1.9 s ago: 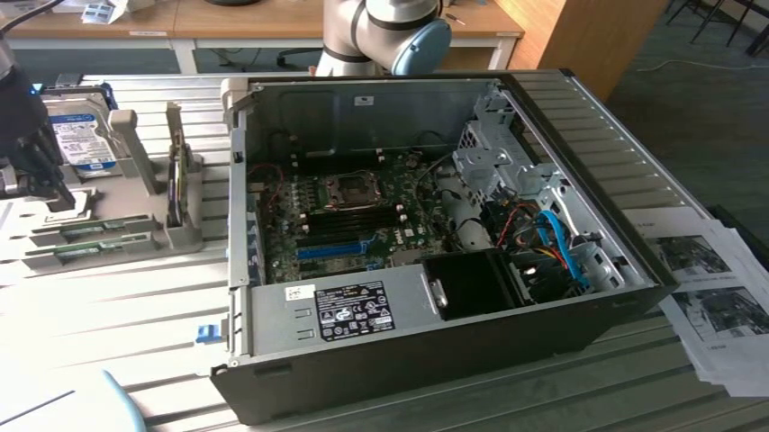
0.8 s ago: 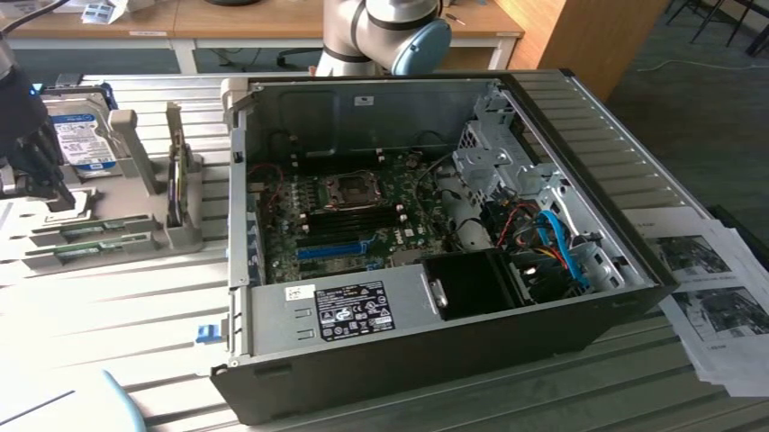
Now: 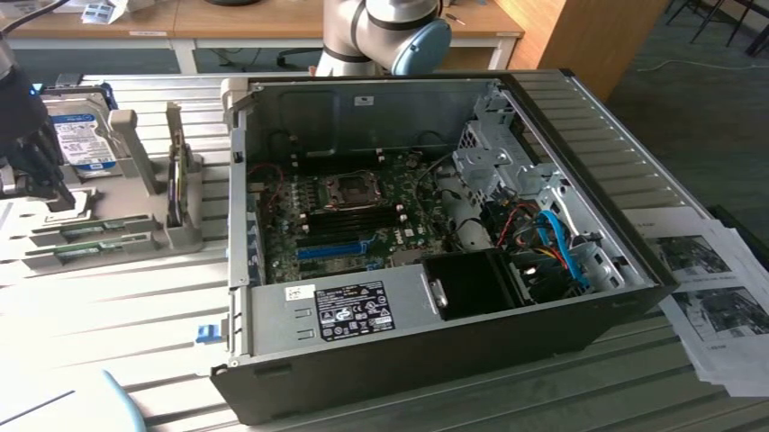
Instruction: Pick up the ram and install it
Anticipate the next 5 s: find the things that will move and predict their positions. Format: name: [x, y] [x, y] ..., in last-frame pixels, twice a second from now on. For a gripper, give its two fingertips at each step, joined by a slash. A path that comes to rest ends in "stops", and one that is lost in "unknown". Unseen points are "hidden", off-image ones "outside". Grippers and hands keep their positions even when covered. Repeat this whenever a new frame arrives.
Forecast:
black two-finger gripper: [61, 210]/[66, 203] [62, 212]/[66, 205] [62, 215]/[67, 207] [62, 217]/[67, 208] [64, 220]/[69, 212] [67, 223]/[72, 214] stops

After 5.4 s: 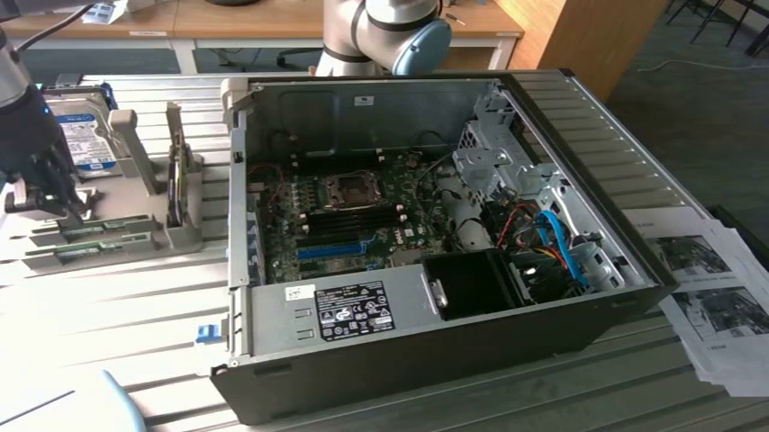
black two-finger gripper: [71, 226]/[76, 217] [71, 227]/[76, 219] [71, 229]/[76, 220] [72, 231]/[77, 222] [74, 233]/[78, 224] [74, 234]/[79, 226] [74, 235]/[79, 227] [74, 237]/[78, 228] [75, 239]/[80, 230] stops

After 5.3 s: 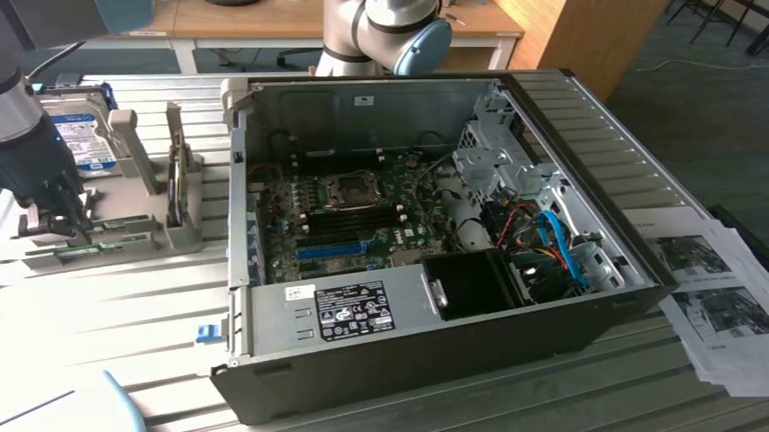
black two-finger gripper: [79, 244]/[83, 235] [83, 244]/[87, 235] [87, 244]/[90, 235] [90, 244]/[93, 236] [92, 245]/[96, 237] [95, 246]/[98, 238] stops

